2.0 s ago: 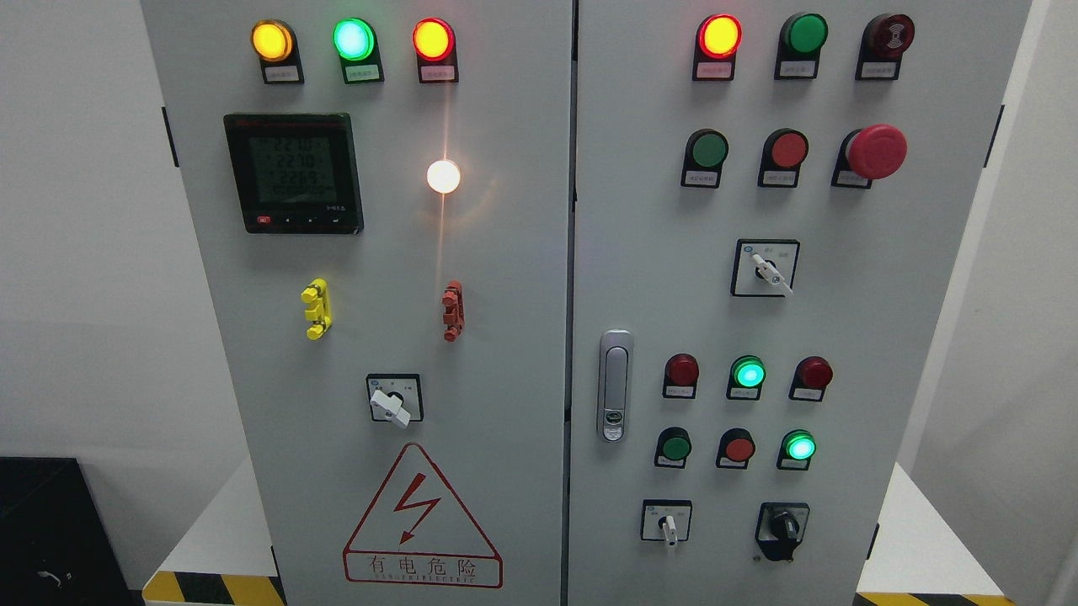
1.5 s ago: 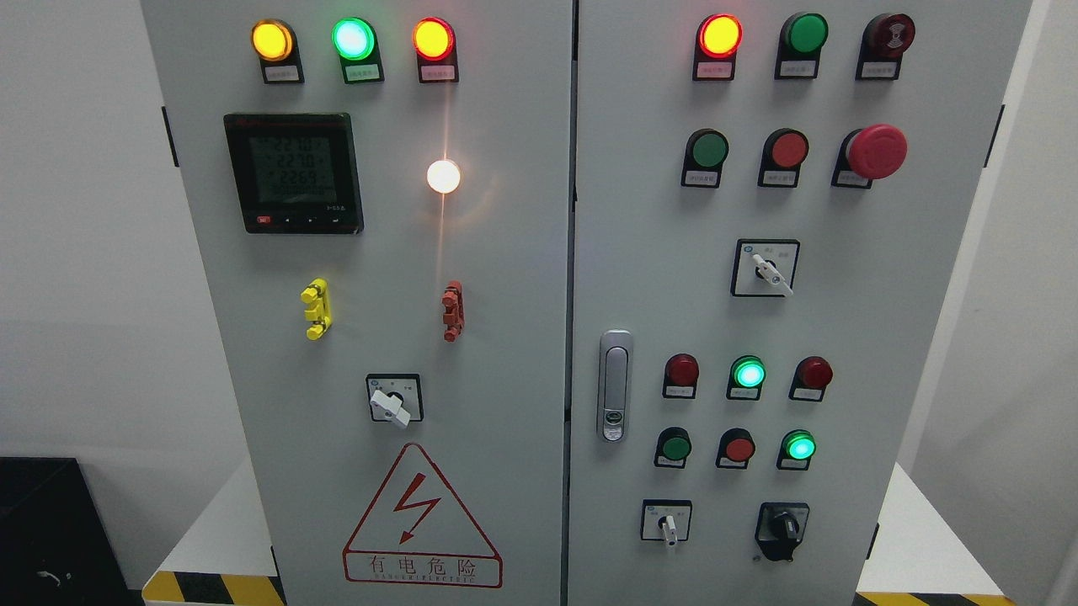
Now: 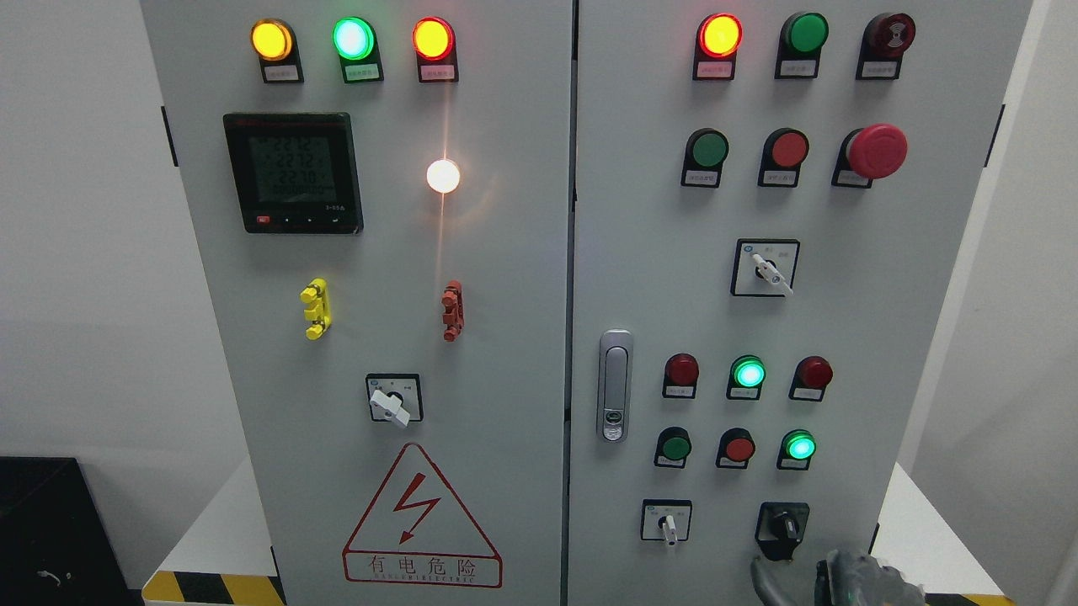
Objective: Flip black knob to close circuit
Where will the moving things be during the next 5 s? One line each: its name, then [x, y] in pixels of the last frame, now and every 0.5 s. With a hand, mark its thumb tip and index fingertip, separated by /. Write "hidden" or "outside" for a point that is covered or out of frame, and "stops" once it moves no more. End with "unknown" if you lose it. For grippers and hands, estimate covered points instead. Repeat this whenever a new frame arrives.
right robot hand: [755, 561]/[832, 556] [761, 550]/[838, 544] [766, 545]/[842, 538] [766, 544]/[844, 537] [767, 544]/[844, 535] [771, 544]/[850, 536] [784, 550]/[861, 539] stops

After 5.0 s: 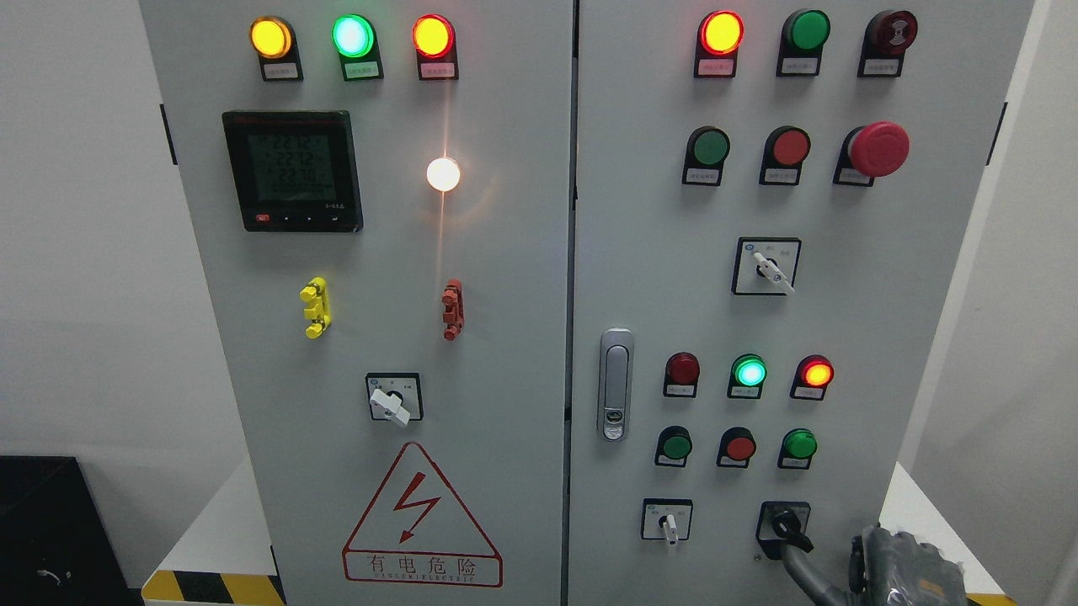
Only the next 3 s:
right robot hand: [788, 549]/[867, 534] [779, 550]/[858, 539] [769, 551]/[849, 545] [760, 552]/[841, 550] [782, 580]/[836, 584] outside outside

